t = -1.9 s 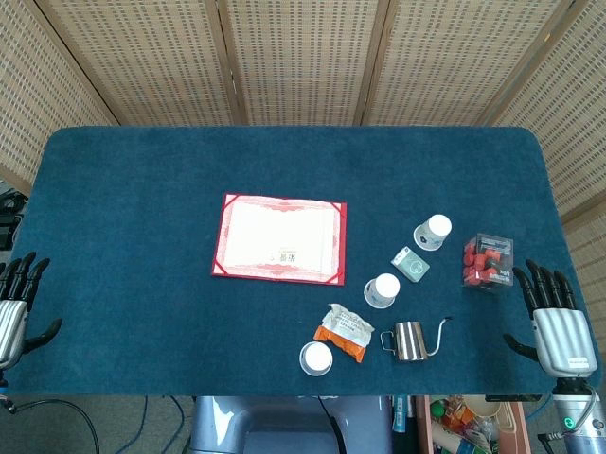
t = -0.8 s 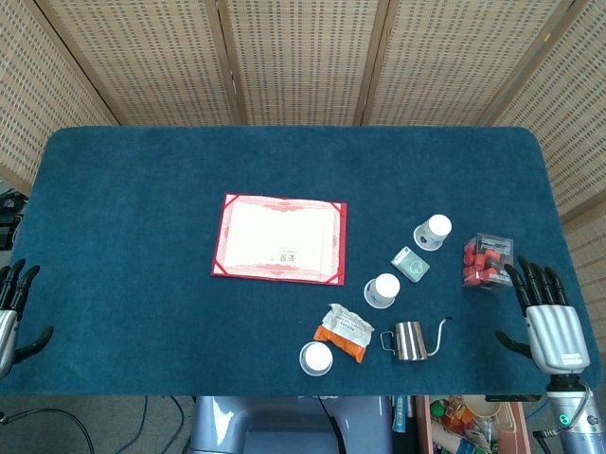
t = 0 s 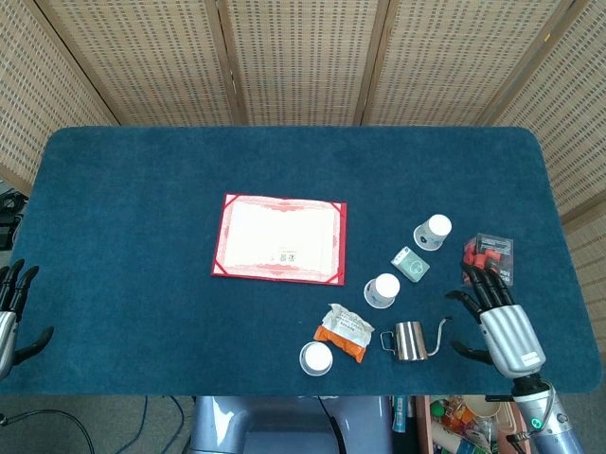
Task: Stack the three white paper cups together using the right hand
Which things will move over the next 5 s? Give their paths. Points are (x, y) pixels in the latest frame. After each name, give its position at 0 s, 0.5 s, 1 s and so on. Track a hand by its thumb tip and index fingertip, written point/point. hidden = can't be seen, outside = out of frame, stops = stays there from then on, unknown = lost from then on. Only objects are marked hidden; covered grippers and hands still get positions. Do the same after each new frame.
white paper cup: (316, 358) (316, 358) (316, 358) (316, 358) (316, 358) (316, 358) (316, 358) (316, 358) (316, 358) (321, 319) (362, 288)
left robot hand: (51, 328)/(37, 267) (51, 328)/(37, 267) (52, 328)/(38, 267) (53, 328)/(39, 267) (54, 328)/(40, 267) (55, 328)/(41, 267) (56, 328)/(43, 268) (57, 329)/(44, 268) (58, 329)/(45, 268) (59, 330)/(46, 269) (62, 331)/(51, 270)
right robot hand: (452, 343)/(447, 295) (393, 365)/(381, 320) (362, 370)/(346, 327) (344, 372)/(327, 330) (335, 375)/(318, 334) (325, 376)/(308, 337) (323, 376)/(308, 338) (321, 376)/(307, 340) (319, 375)/(311, 344) (324, 340)/(316, 307) (371, 306)/(359, 274)

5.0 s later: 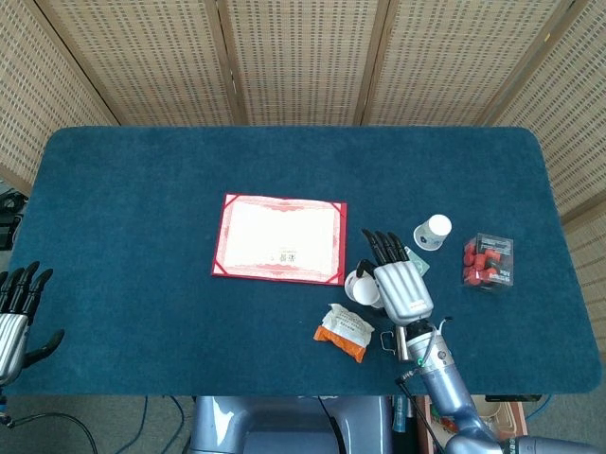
white paper cup: (362, 288) (376, 288) (387, 283) (388, 284) (385, 288) stops
left robot hand: (62, 331)/(51, 270) (64, 332)/(53, 270) (66, 333)/(56, 271) (68, 333)/(59, 271) (69, 331)/(60, 271) (69, 329)/(60, 268) (72, 327)/(64, 267) (76, 327)/(70, 267) (80, 327)/(75, 269) (82, 329)/(80, 270) (84, 331)/(80, 271)
right robot hand: (371, 306)/(359, 274) (375, 305)/(371, 273) (386, 300)/(383, 268) (393, 298)/(390, 261) (398, 288)/(394, 235) (414, 259)/(410, 207) (430, 241)/(429, 194) (439, 240)/(439, 197) (439, 244)/(440, 205) (437, 245)/(437, 214) (428, 240)/(427, 209)

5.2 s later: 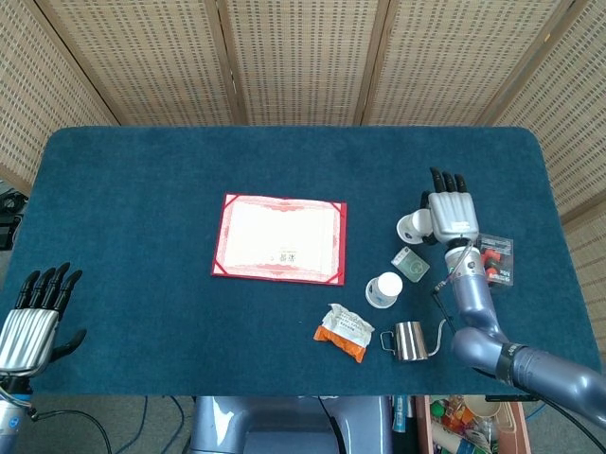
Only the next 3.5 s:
white paper cup: (417, 226) (419, 253) (421, 273) (409, 279) (397, 282) (391, 285) stops
left robot hand: (84, 331)/(80, 271) (95, 337)/(95, 278) (96, 337)/(96, 278) (97, 338)/(98, 279) (99, 339)/(100, 280) (99, 339)/(99, 280) (95, 336)/(94, 278) (91, 335)/(90, 276)
right robot hand: (424, 238)/(422, 207) (430, 269)/(428, 234) (431, 288)/(429, 253) (419, 294)/(416, 261) (408, 297)/(403, 264) (407, 303)/(401, 263) (420, 315)/(411, 257) (459, 345)/(453, 281)

